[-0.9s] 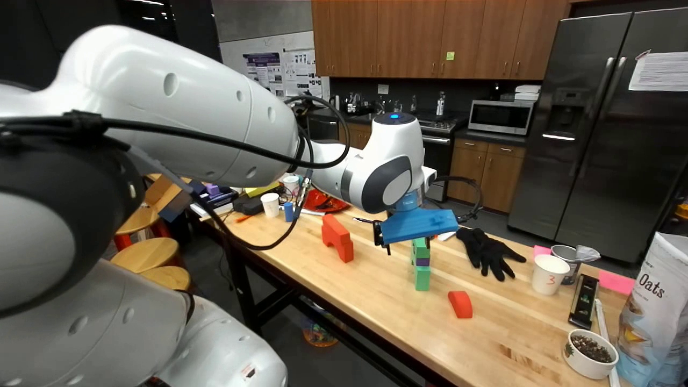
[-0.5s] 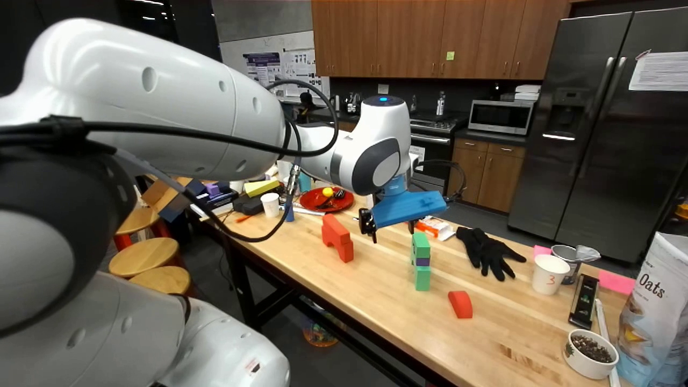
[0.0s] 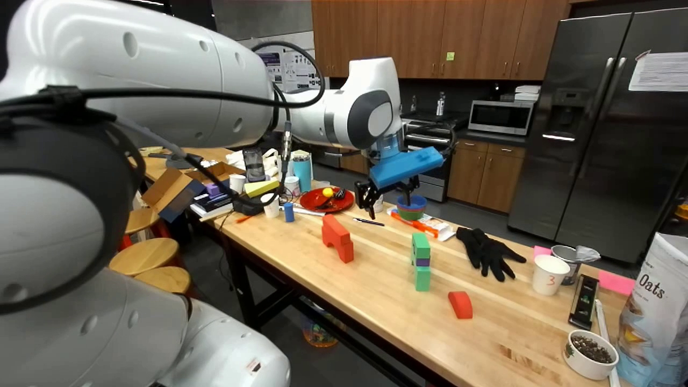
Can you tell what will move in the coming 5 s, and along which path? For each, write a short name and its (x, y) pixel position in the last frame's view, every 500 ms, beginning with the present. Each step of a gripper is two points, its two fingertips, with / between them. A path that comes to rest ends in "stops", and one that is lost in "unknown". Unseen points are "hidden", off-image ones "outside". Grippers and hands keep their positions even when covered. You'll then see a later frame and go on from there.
gripper: (406, 206)/(375, 218) (407, 160)/(380, 174) (394, 141)/(371, 152) (378, 123)/(358, 130) (393, 93)/(375, 102) (408, 49)/(384, 66) (405, 51)/(376, 67) (375, 79)/(349, 88) (335, 89)/(310, 95) (327, 88)/(303, 94) (327, 88)/(303, 94)

